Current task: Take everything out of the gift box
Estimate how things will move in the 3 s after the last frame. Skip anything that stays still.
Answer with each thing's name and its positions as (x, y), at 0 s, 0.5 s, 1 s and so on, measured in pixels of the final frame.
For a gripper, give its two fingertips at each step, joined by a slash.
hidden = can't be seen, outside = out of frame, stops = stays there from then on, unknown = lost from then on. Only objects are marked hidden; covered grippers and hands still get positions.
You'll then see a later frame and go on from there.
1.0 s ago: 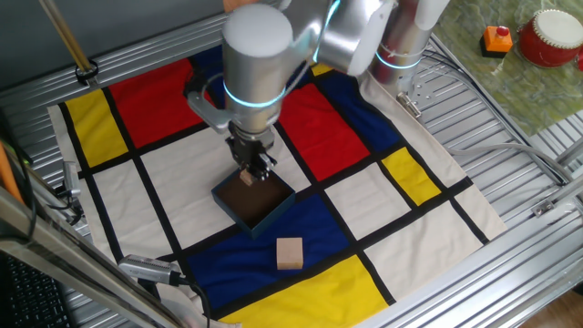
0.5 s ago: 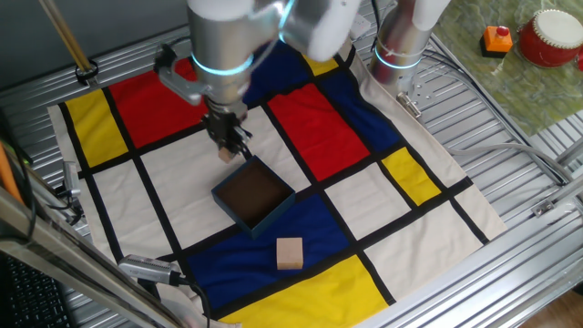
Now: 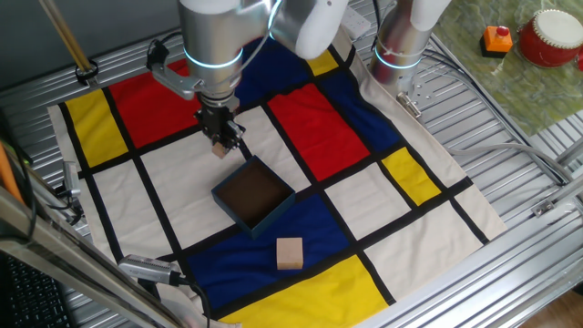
small wooden block: (220, 149) (221, 169) (218, 176) stops
gripper: (226, 151)/(217, 145) (227, 151)/(216, 145) (233, 154)/(207, 140) (230, 162)/(205, 144) (231, 178)/(211, 154) (240, 183)/(223, 157) (242, 180)/(228, 160)

